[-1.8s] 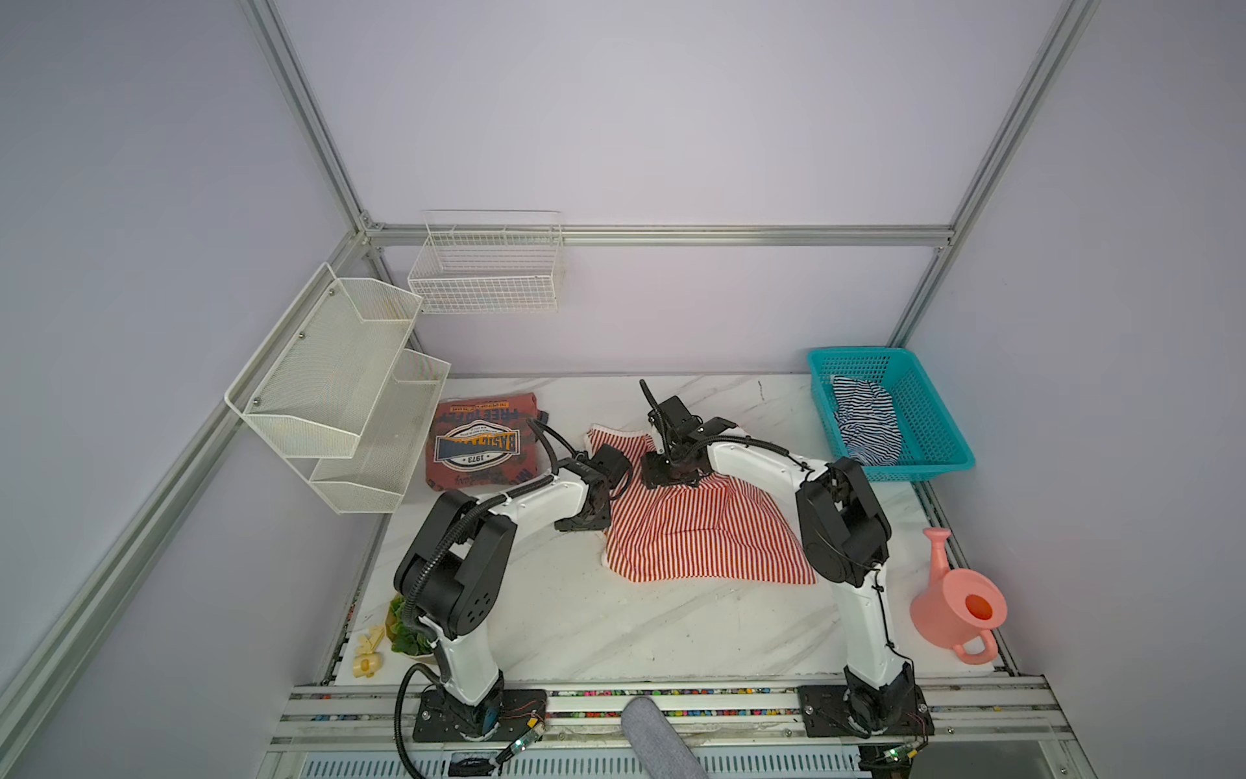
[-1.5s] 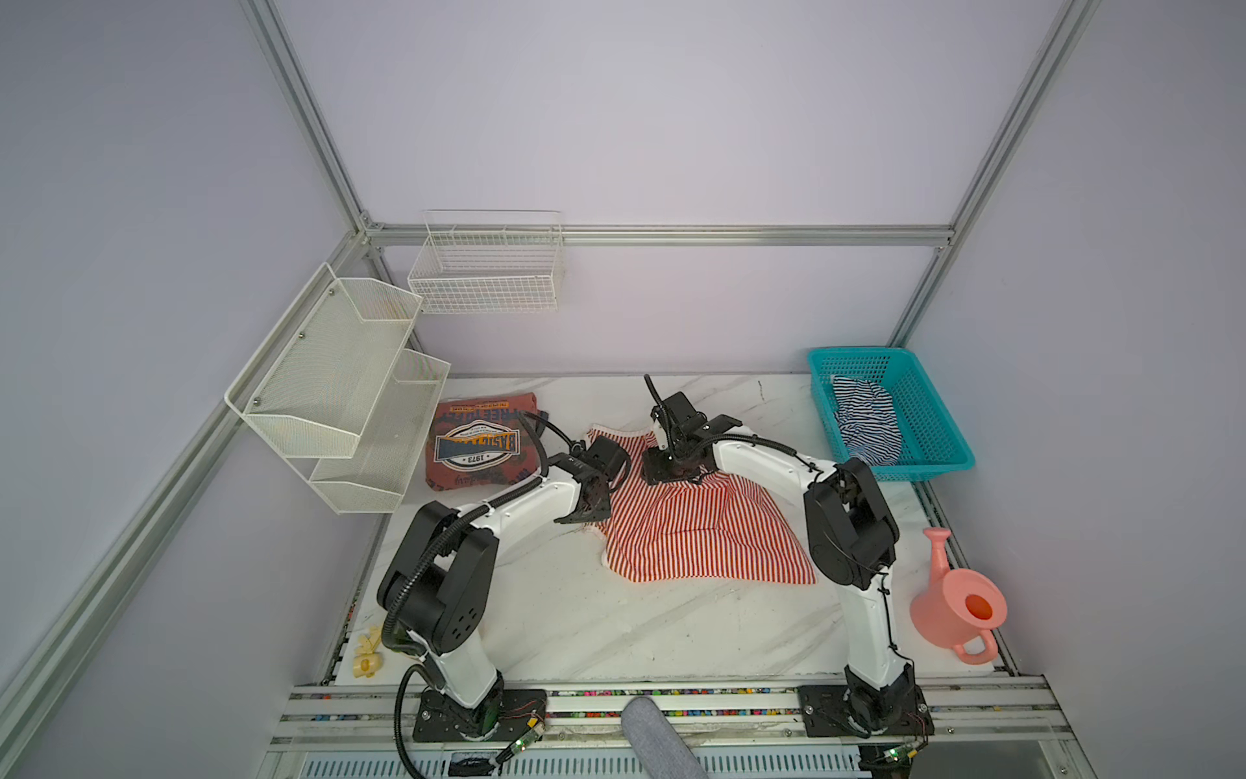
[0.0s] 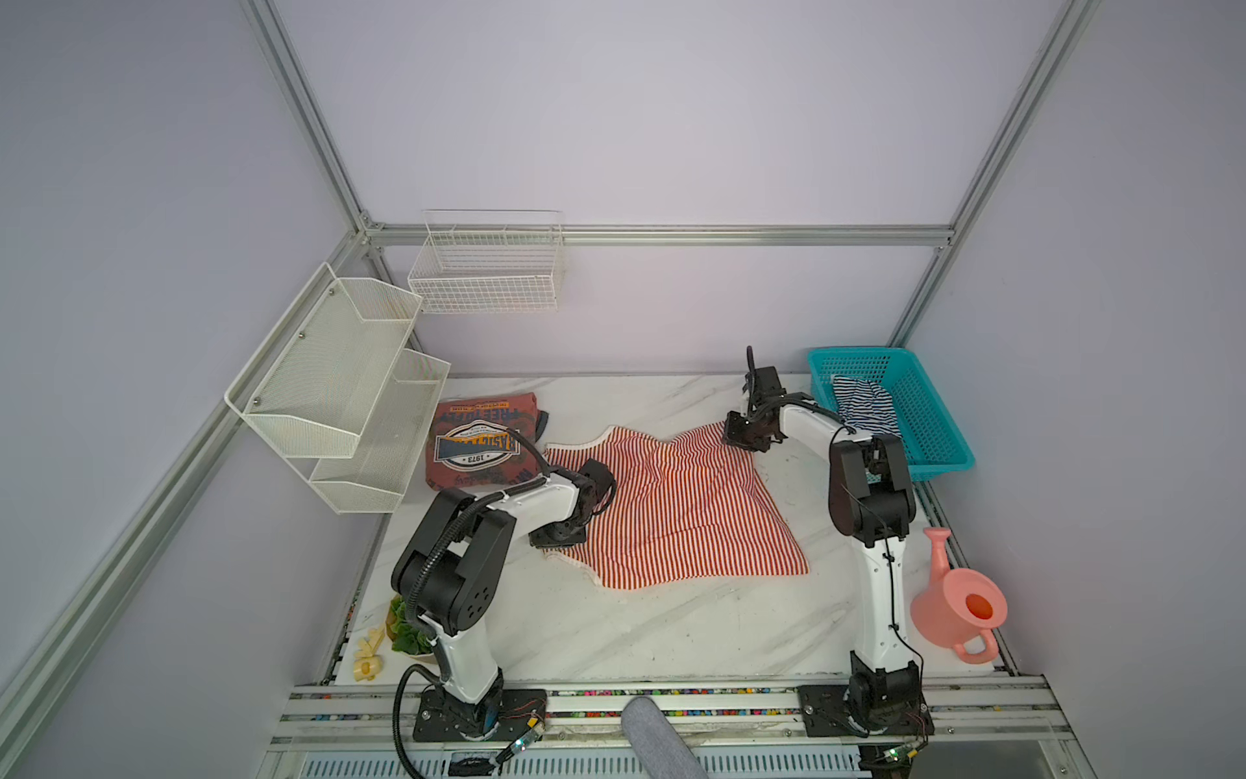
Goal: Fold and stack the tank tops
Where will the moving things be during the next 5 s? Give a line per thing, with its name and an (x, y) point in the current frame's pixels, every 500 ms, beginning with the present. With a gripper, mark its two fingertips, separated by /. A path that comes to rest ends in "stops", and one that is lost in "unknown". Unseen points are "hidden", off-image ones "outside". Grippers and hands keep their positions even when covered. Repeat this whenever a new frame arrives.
robot's left gripper: (539, 541)/(549, 540) (526, 538)/(539, 538) (544, 469)/(567, 467) (596, 450)/(615, 450) (605, 461)/(622, 461) (589, 457)/(606, 455) (595, 432)/(624, 430) (577, 510)/(609, 510) (567, 555)/(599, 555) (573, 561)/(604, 561) (578, 567)/(606, 566)
robot's right gripper: (723, 439)/(734, 442) (736, 433)/(756, 439) (758, 423)/(781, 429) (768, 499)/(773, 500) (767, 512)/(775, 515) (775, 518)/(784, 522) (773, 488)/(794, 495) (766, 551)/(788, 558) (775, 573)/(797, 582) stops

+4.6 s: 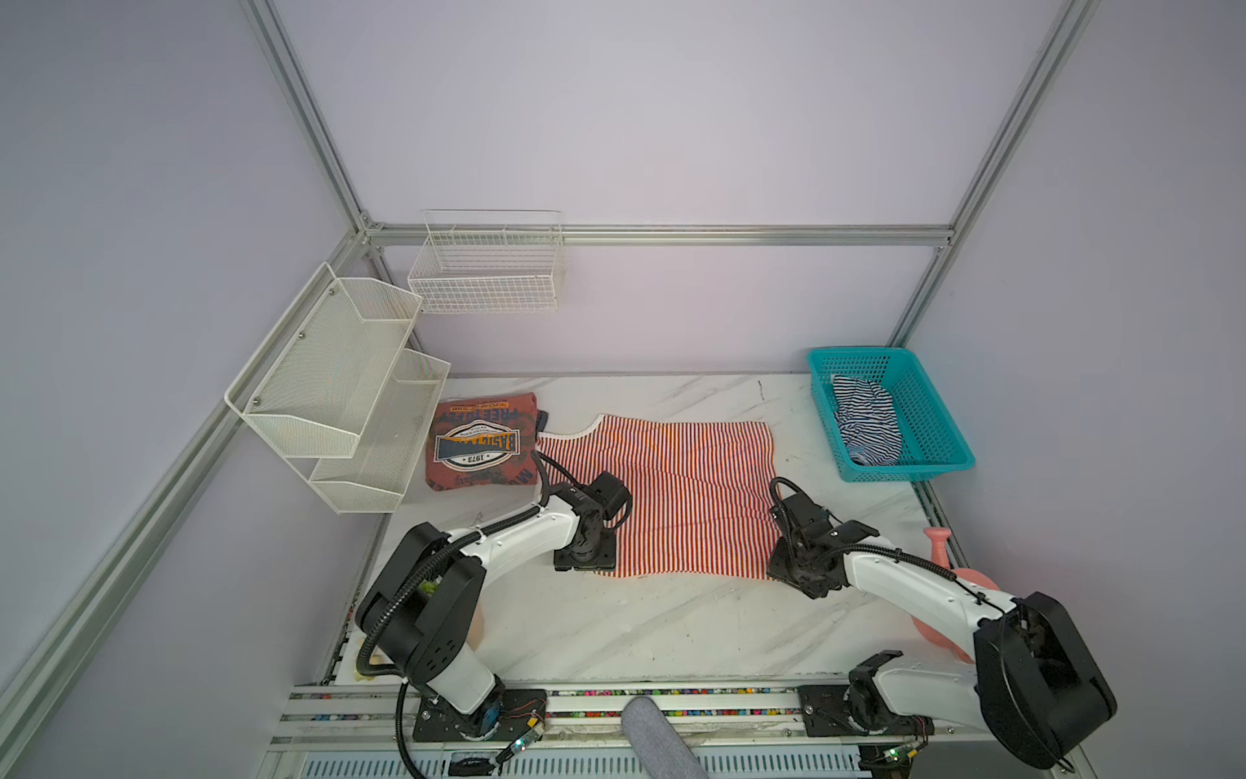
red and white striped tank top: (672, 497) (671, 496) (670, 495) (670, 495) (669, 488) (668, 482) (668, 475) stops
robot's left gripper: (574, 565)/(604, 564) (580, 569)/(607, 568) (595, 571)/(605, 570) (597, 570)/(597, 570) (600, 526)/(600, 526) (603, 494)/(603, 494) (602, 482)/(607, 482) (582, 452)/(612, 457) (541, 495)/(570, 500) (543, 522)/(574, 529) (553, 524)/(558, 525)
robot's right gripper: (774, 568)/(798, 580) (775, 569)/(800, 582) (787, 575)/(790, 576) (787, 559)/(788, 560) (776, 522)/(778, 523) (779, 500)/(781, 500) (767, 484)/(768, 485) (750, 469)/(772, 477) (749, 458)/(777, 468) (725, 484)/(752, 492) (721, 486)/(748, 494)

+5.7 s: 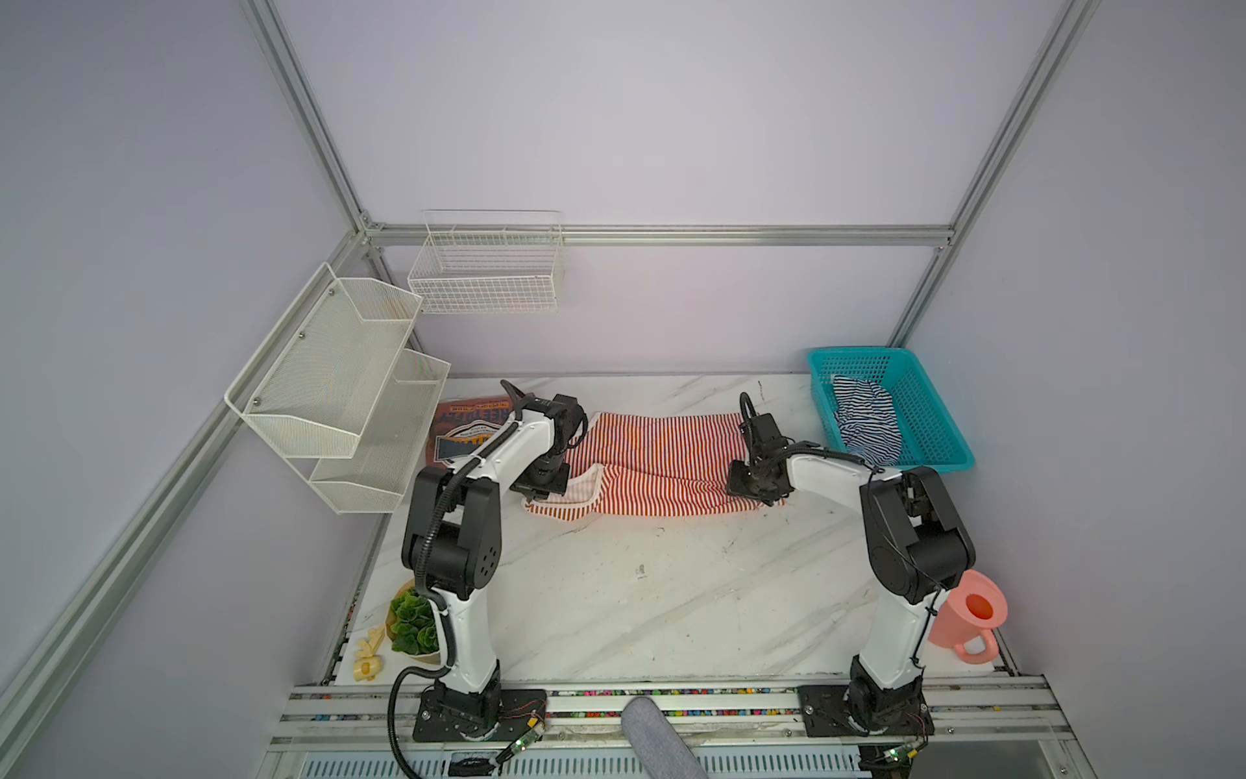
robot's left gripper: (531, 499)/(533, 499) (513, 504)/(523, 507) (492, 476)/(529, 483) (493, 459)/(541, 468) (607, 467)/(635, 470) (619, 501)/(644, 504) (619, 502)/(644, 504) (618, 502)/(643, 504) (615, 503)/(640, 503) (610, 501)/(634, 500) (612, 508)/(643, 509)
robot's right gripper: (728, 490)/(749, 494) (729, 501)/(750, 504) (726, 504)/(752, 509) (733, 479)/(761, 485) (760, 523)/(768, 525) (759, 531)/(771, 535) (755, 520)/(769, 525) (760, 523)/(762, 523) (773, 523)/(774, 523) (791, 533)/(793, 533) (790, 525)/(812, 532)

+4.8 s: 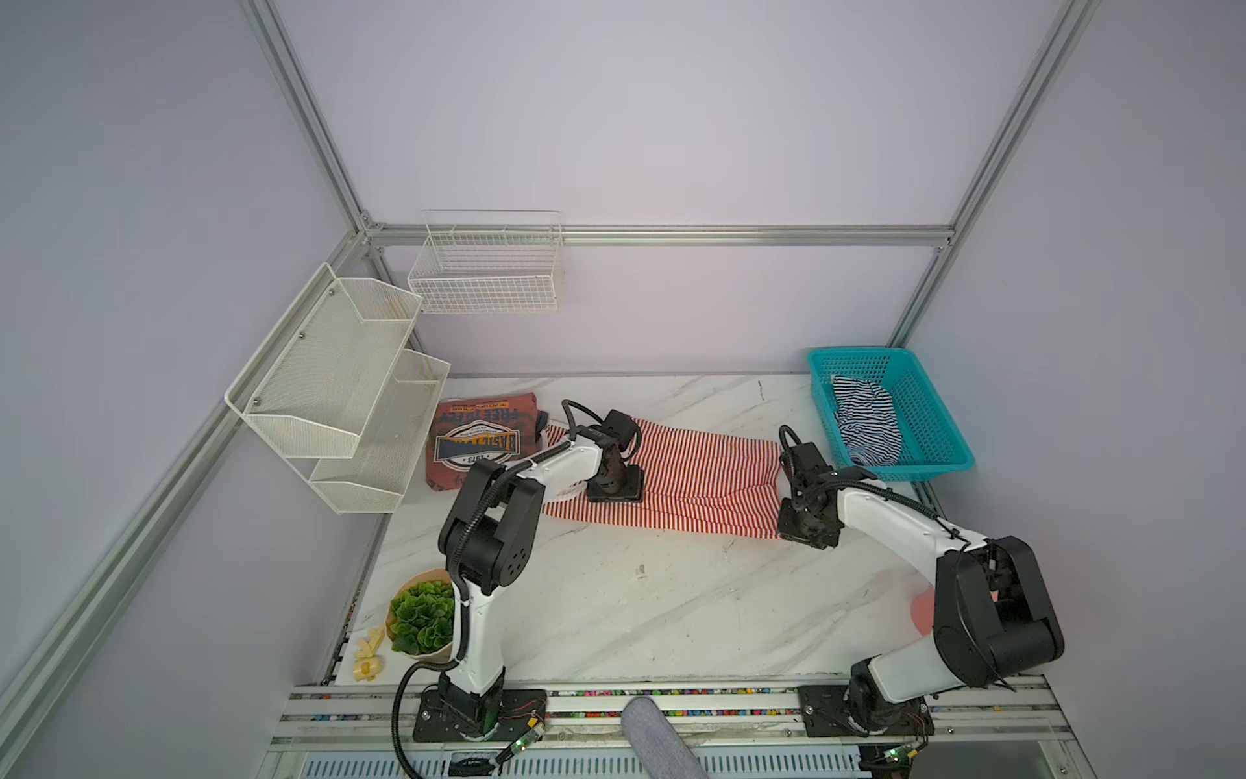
red and white striped tank top: (662, 479) (662, 487) (662, 493) (662, 493) (662, 493) (662, 493) (662, 493) (662, 491) (660, 491) (658, 498) (658, 504)
robot's left gripper: (611, 502)/(639, 502) (607, 522)/(642, 522) (597, 452)/(634, 452) (583, 434)/(615, 433) (592, 419)/(621, 417) (599, 428)/(620, 426) (604, 427)/(614, 427) (611, 424)/(611, 424) (604, 420)/(605, 420) (597, 442)/(598, 442) (592, 478)/(592, 478)
robot's right gripper: (790, 533)/(807, 538) (785, 495)/(811, 503) (758, 462)/(783, 470) (757, 443)/(780, 451) (757, 440)/(778, 448) (755, 442)/(772, 448) (761, 445)/(762, 445) (762, 444)/(763, 444) (767, 443)/(768, 443) (773, 460)/(774, 461) (772, 485)/(783, 489)

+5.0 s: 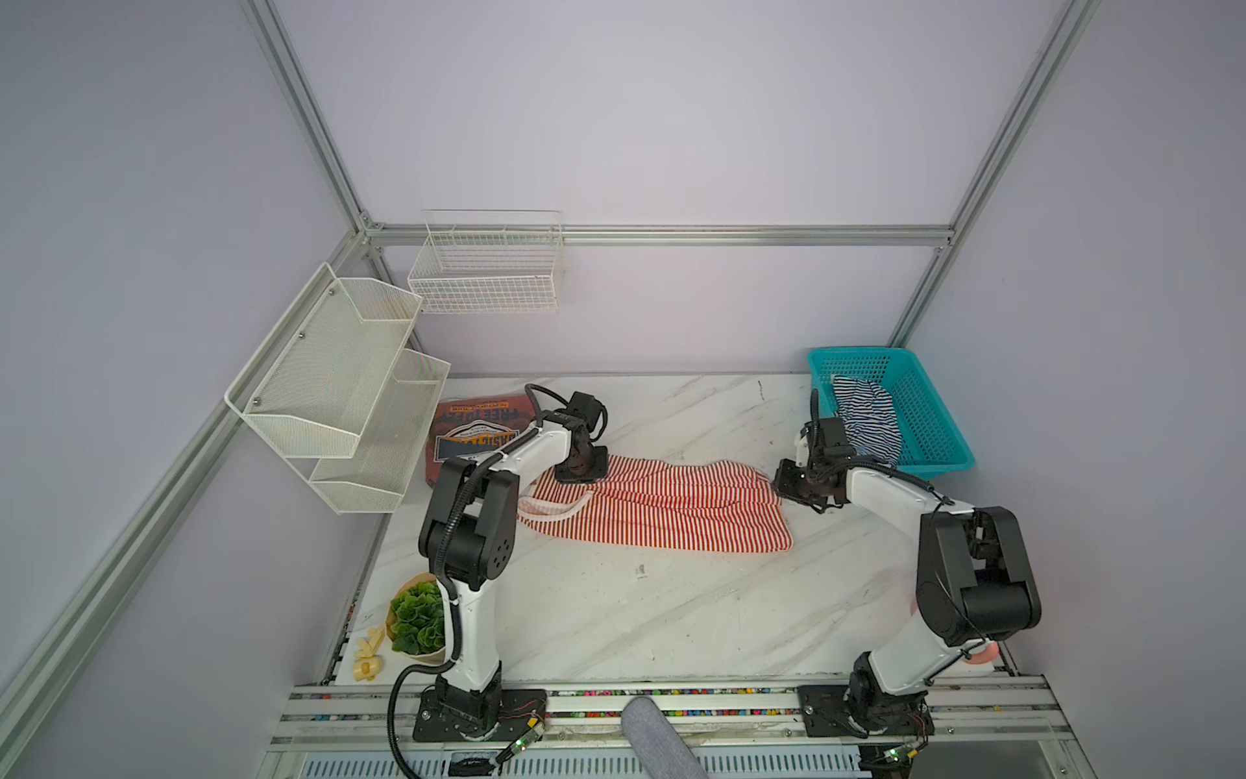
robot's left gripper: (592, 478)/(592, 478) (574, 467)/(594, 466) (547, 429)/(572, 429) (543, 434)/(564, 435) (548, 446)/(549, 446) (536, 447)/(537, 447) (513, 461)/(532, 461) (514, 439)/(544, 435) (563, 458)/(586, 456) (608, 480)/(625, 481) (644, 445)/(661, 447)
robot's right gripper: (772, 485)/(783, 489) (769, 471)/(783, 476) (712, 476)/(727, 479) (709, 477)/(723, 480) (712, 490)/(726, 493) (714, 490)/(728, 493) (715, 491)/(729, 494) (722, 487)/(738, 490) (727, 497)/(743, 498) (748, 522)/(765, 524) (741, 568)/(759, 571)

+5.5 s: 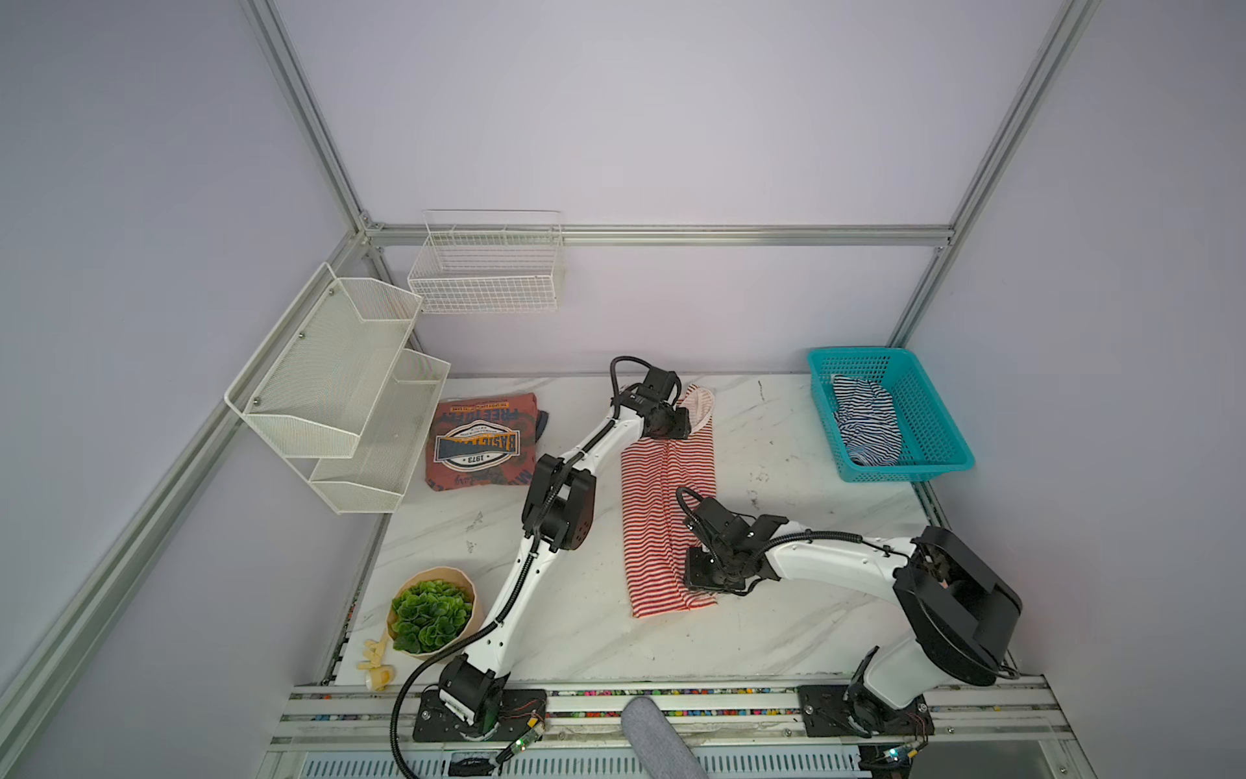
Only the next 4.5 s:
red and white striped tank top: (670, 502) (670, 502) (670, 502) (670, 502) (670, 502) (670, 502) (670, 493) (670, 471) (672, 456) (672, 453)
robot's left gripper: (676, 430)/(692, 430) (680, 418)/(704, 418) (624, 459)/(652, 461) (611, 571)/(640, 574) (618, 600)/(643, 601) (634, 608)/(634, 608) (634, 589)/(635, 589) (639, 527)/(640, 527) (641, 477)/(641, 477) (637, 458)/(637, 458)
robot's right gripper: (685, 582)/(702, 584) (668, 538)/(690, 542) (695, 560)/(721, 563) (700, 574)/(734, 577) (701, 582)/(723, 584) (709, 590)/(710, 591) (705, 562)/(707, 562) (713, 518)/(714, 519) (702, 471)/(704, 471) (697, 454)/(698, 454)

